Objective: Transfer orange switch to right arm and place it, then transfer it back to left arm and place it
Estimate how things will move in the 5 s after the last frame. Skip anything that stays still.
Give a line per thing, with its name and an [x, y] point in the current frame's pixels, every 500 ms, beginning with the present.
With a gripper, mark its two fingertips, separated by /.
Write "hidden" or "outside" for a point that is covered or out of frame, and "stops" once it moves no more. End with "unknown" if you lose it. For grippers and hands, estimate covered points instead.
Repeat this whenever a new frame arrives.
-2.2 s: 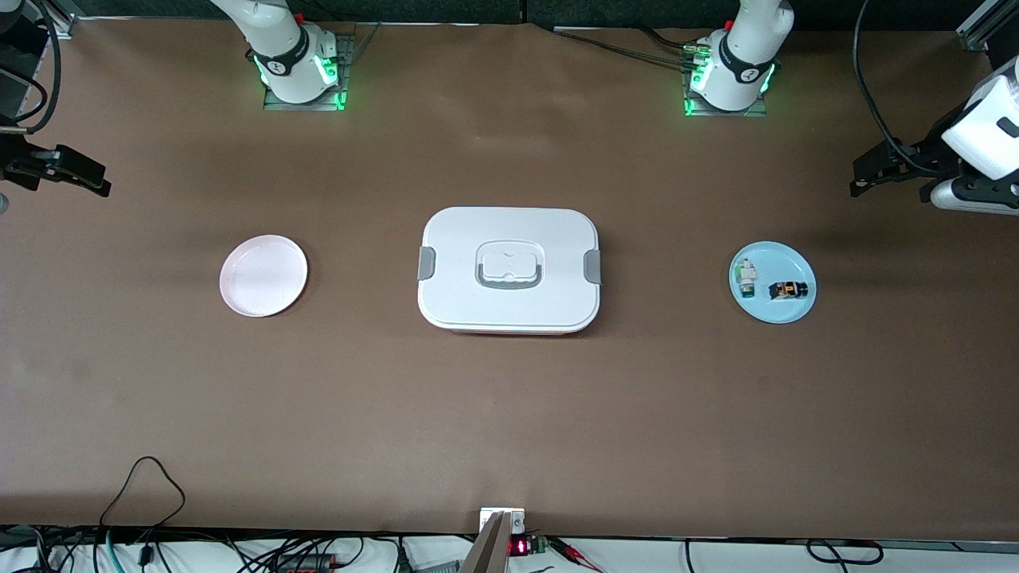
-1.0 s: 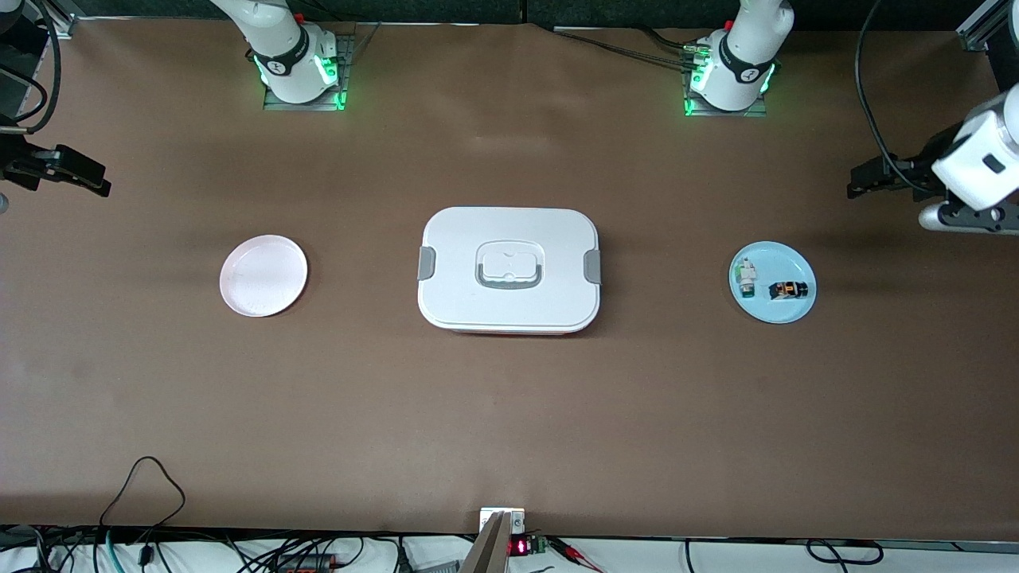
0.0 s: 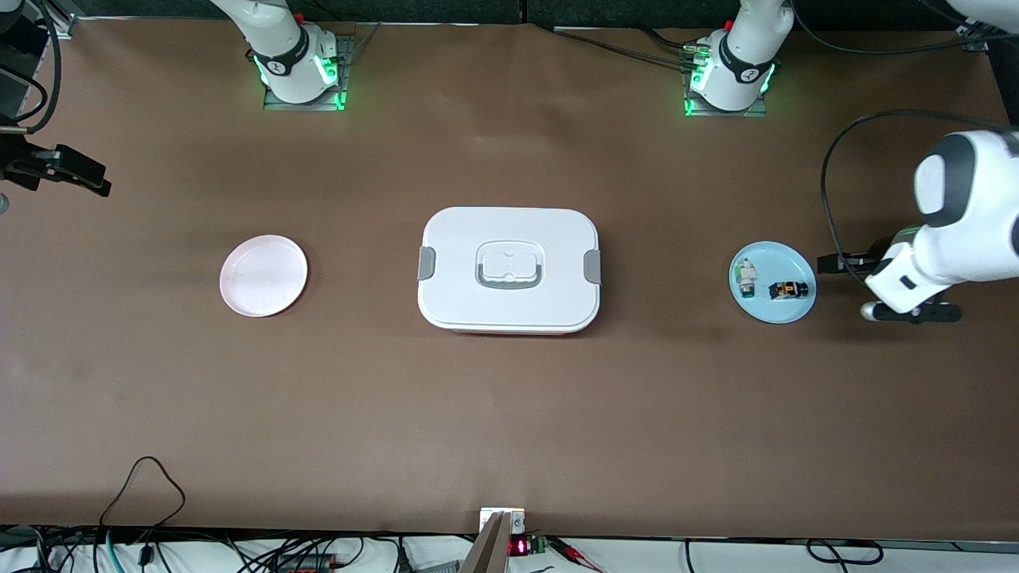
orange and black switch: [788, 290] [788, 290] [788, 289] [787, 288] [785, 287] [781, 281] [770, 252] [747, 192] [683, 138] [575, 113] [498, 146]
robot's left gripper: [821, 269]/[871, 269] [794, 289]/[838, 290] [782, 294]/[823, 294] [772, 290]/[812, 290] [768, 286]/[806, 286] [769, 285]/[798, 286] [759, 258]/[791, 262] [737, 184]/[772, 184] [675, 123]/[705, 101] [552, 109]/[576, 70] [484, 156]/[499, 109]
robot's right gripper: [40, 184]/[105, 190] [45, 178]/[109, 184] [45, 178]/[110, 184] [48, 178]/[112, 184] [62, 180]/[123, 184] [103, 182]/[156, 177] [166, 196]/[203, 184] [238, 227]/[255, 210] [305, 228]/[306, 206] [347, 228]/[341, 197] [382, 211]/[371, 176]

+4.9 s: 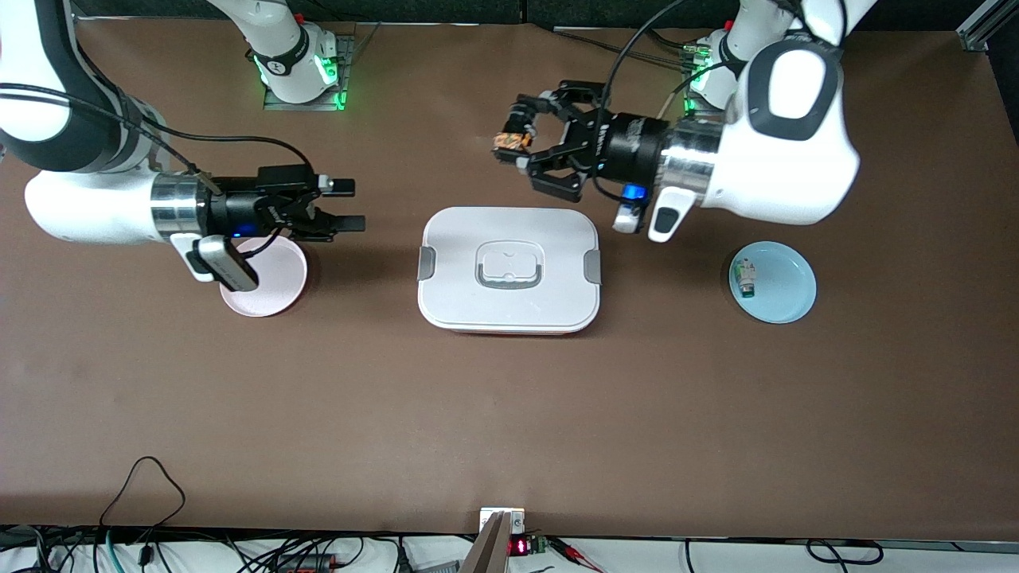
orange and black switch: [513, 143] [476, 150] [471, 151] [471, 151] [471, 151] [471, 152] [471, 153] [463, 158] [436, 174] [410, 189] [356, 214]
robot's left gripper: [497, 150]/[514, 104] [456, 154]/[472, 107] [458, 156]/[474, 108] [459, 158]/[475, 110] [459, 158]/[475, 110] [459, 158]/[475, 110] [462, 171]/[481, 110] [464, 176]/[484, 110] [478, 172]/[503, 113] [498, 121]/[542, 107] [551, 123]/[602, 134]
robot's right gripper: [366, 220]/[357, 187] [434, 181]/[423, 143] [450, 174]/[435, 137] [479, 159]/[464, 121] [485, 153]/[473, 121] [487, 146]/[481, 130] [487, 148]/[482, 131] [488, 147]/[483, 130] [469, 151]/[465, 133] [437, 175]/[436, 158] [365, 216]/[372, 201]

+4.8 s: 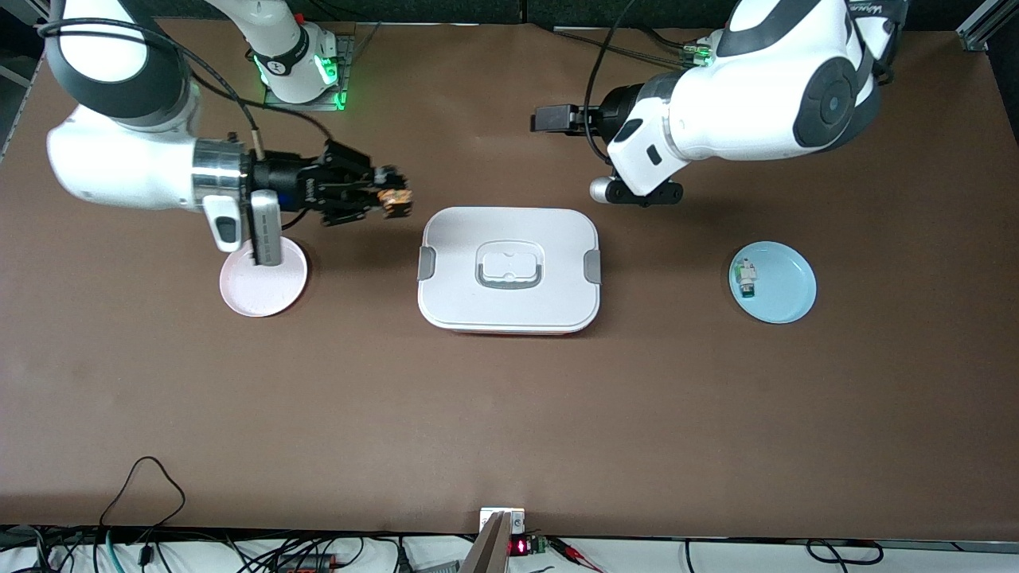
orange and black switch: [393, 199] [294, 240] [230, 248] [229, 268] [246, 268] [258, 269] stops
robot's left gripper: [532, 122]/[582, 127] [599, 128]/[650, 145] [652, 133]/[706, 146] [777, 167]/[835, 178] [822, 205]/[889, 212] [824, 208]/[893, 212] [820, 192]/[889, 195] [814, 195]/[879, 195] stops
robot's right gripper: [401, 199]/[404, 183] [296, 243]/[305, 228] [222, 254]/[230, 238] [220, 280]/[225, 264] [242, 276]/[245, 262] [254, 277]/[257, 263] [262, 279]/[265, 265] [258, 290]/[268, 260] [231, 310]/[252, 269] [186, 298]/[228, 262] [182, 247]/[234, 239]

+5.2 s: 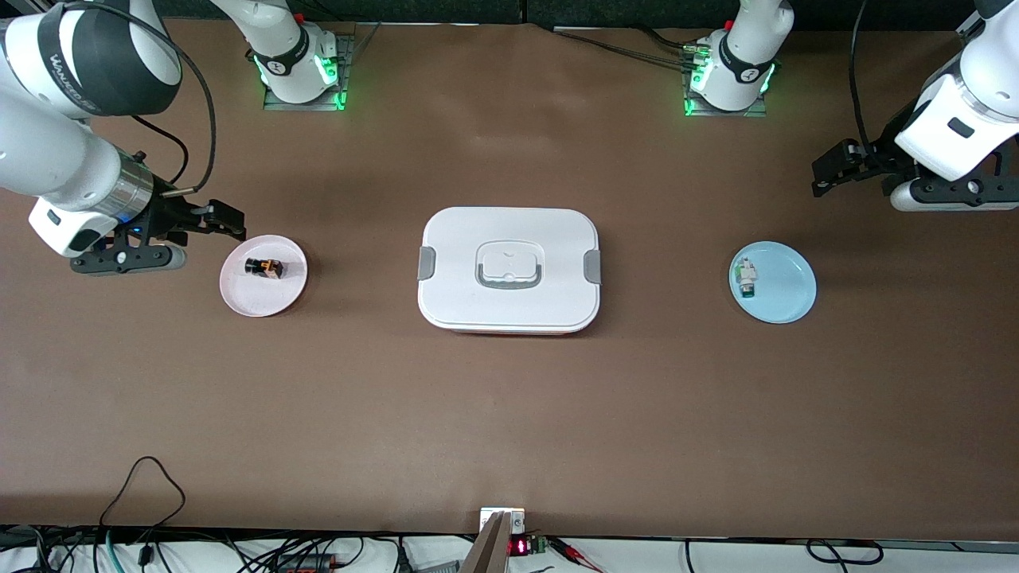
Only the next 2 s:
robot's right gripper: [186, 240]/[239, 236] [92, 236]/[154, 239] [36, 210]/[97, 222] [70, 186]/[130, 191] [65, 191]/[128, 195]

